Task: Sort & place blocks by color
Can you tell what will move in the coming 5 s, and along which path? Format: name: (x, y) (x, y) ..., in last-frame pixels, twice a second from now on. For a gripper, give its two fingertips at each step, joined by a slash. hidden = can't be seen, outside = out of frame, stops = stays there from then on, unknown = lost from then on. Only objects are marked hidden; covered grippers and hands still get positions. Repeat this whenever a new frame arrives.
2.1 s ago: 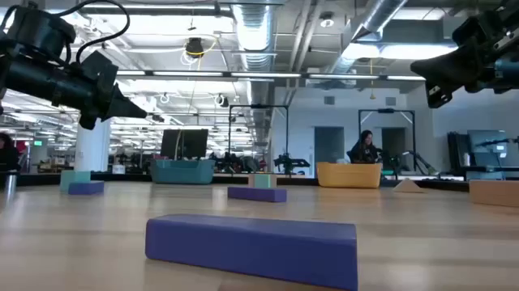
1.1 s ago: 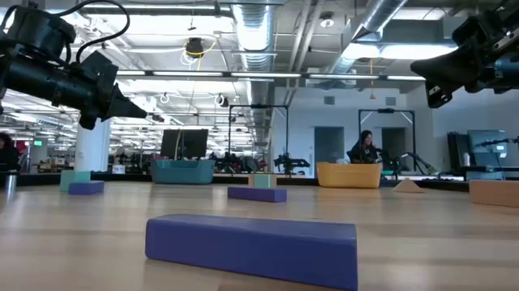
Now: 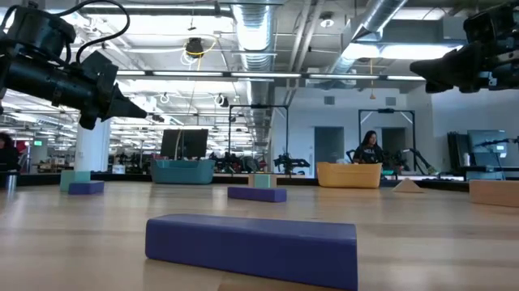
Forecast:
robot's left gripper: (145, 118)/(145, 118) (134, 107)/(134, 107) (134, 109)/(134, 109) (132, 113)/(132, 113) (108, 134)/(117, 132) (145, 136)/(151, 134) (183, 93)/(191, 89) (188, 82)/(195, 75) (191, 85)/(199, 76) (192, 83)/(201, 74) (192, 82)/(201, 72)
robot's right gripper: (413, 66)/(411, 67) outside (409, 52)/(410, 54) (402, 97)/(403, 99) (398, 130)/(399, 132) (387, 122)/(390, 127) (369, 85)/(375, 93) (370, 118)/(382, 125) (383, 157)/(397, 159) (403, 184)/(411, 183) (404, 193)/(408, 192)

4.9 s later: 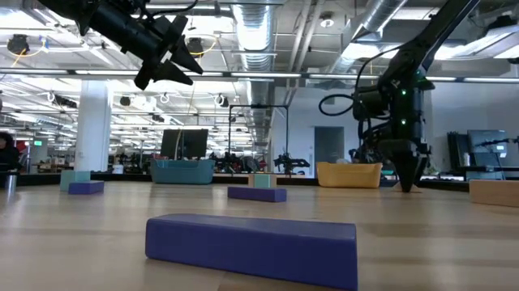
wooden triangular block: (407, 187) (378, 165) (350, 119) (336, 68) (331, 52) (323, 46) (299, 53) (232, 62) (97, 74) hidden hidden
robot's left gripper: (192, 83)/(201, 73) (195, 82)/(203, 70) (211, 71)/(218, 57) (258, 70)/(265, 44) (324, 66)/(336, 22) (335, 55)/(343, 29) (335, 44)/(338, 28) (260, 77)/(266, 64) (11, 75)/(10, 59) outside outside
robot's right gripper: (405, 195)/(410, 194) (372, 165)/(379, 167) (339, 117)/(348, 123) (326, 65)/(330, 70) (333, 53)/(330, 54) (322, 44)/(320, 45) (316, 40)/(317, 43) (319, 48)/(328, 54) (338, 114)/(348, 123) (335, 116)/(344, 128) (351, 125)/(359, 135)

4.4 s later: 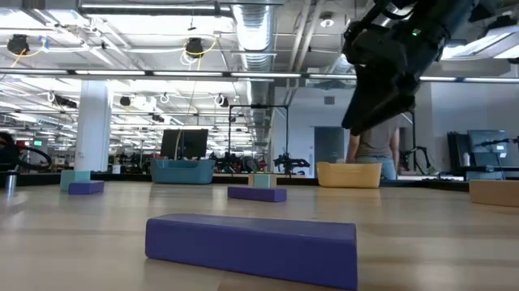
wooden rectangular block: (503, 193) (503, 193) (503, 193) (503, 193) (503, 193) (503, 193) (503, 193) (503, 193) (503, 193) (498, 193) (474, 192)
robot's left gripper: outside outside outside (49, 103)/(54, 92) (185, 90)/(196, 73) (219, 82)/(227, 64) (224, 78)/(234, 62) (210, 69)/(217, 60) (188, 48)/(195, 35) (176, 66)/(180, 47) (168, 47)/(169, 26)
robot's right gripper: (341, 124)/(350, 132) (346, 120)/(355, 132) (343, 113)/(353, 124) (378, 102)/(390, 110) (447, 127)/(456, 133) (510, 148)/outside outside outside outside outside outside

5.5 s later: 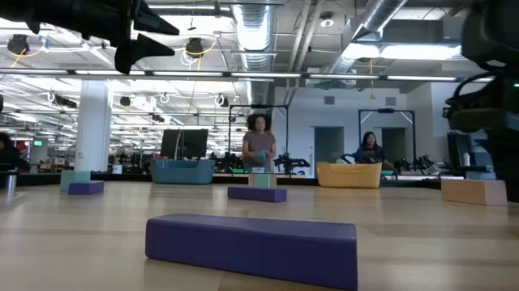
wooden rectangular block: (474, 192) (448, 190) (433, 189) (435, 186) (457, 189) (418, 161) (376, 126) (348, 90) (332, 45) (326, 24) (322, 13)
robot's left gripper: (174, 52)/(178, 35) (177, 54)/(182, 38) (178, 54)/(183, 38) (188, 42)/(190, 24) (188, 42)/(191, 27) (178, 47)/(183, 35) (190, 63)/(196, 45) (203, 54)/(209, 28) (218, 37)/(221, 15) (230, 17)/outside outside
robot's right gripper: (517, 200)/outside (452, 176)/(453, 176) (419, 142)/(421, 143) (437, 172)/(413, 164) (451, 213)/(433, 205) (397, 170)/(396, 170) (345, 114)/(349, 120) (318, 76)/(323, 86) (313, 27)/(316, 41) (311, 11)/(313, 25) outside/(312, 6)

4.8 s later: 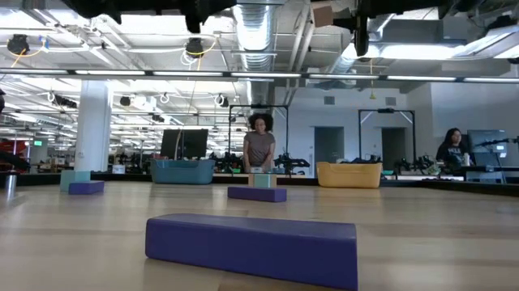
wooden rectangular block: (323, 15) (322, 11) (321, 6) (319, 1) (316, 1) (303, 0) (299, 1) (297, 2) (253, 31) (210, 60) (175, 65)
robot's left gripper: outside outside outside outside outside outside outside (294, 0)/outside (245, 33)/(249, 32) (198, 65)/(201, 64) (160, 70)/(164, 66)
robot's right gripper: (311, 2)/(312, 17) outside/(317, 5) outside outside outside outside outside outside/(306, 9) (322, 10)/(330, 28) (323, 28)/(332, 45) (332, 44)/(338, 56)

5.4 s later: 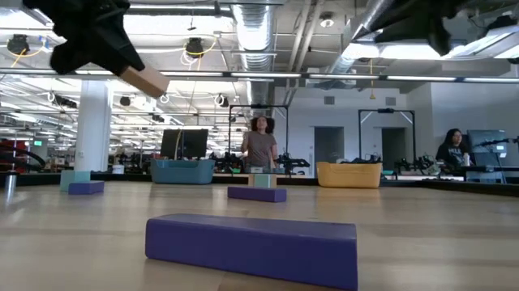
wooden rectangular block: (143, 78) (84, 98) (44, 103) (20, 104) hidden hidden hidden hidden hidden hidden hidden
robot's left gripper: (134, 79)/(140, 72) (74, 95)/(79, 88) (34, 96)/(36, 93) (8, 98)/(9, 96) outside outside outside outside outside outside outside
robot's right gripper: (372, 30)/(377, 41) (401, 51)/(405, 66) (380, 64)/(385, 78) (352, 69)/(357, 82) (354, 78)/(359, 90) (354, 78)/(359, 90) (354, 78)/(360, 90) (349, 73)/(355, 86) (351, 68)/(356, 82) (363, 65)/(366, 80) (387, 66)/(392, 86)

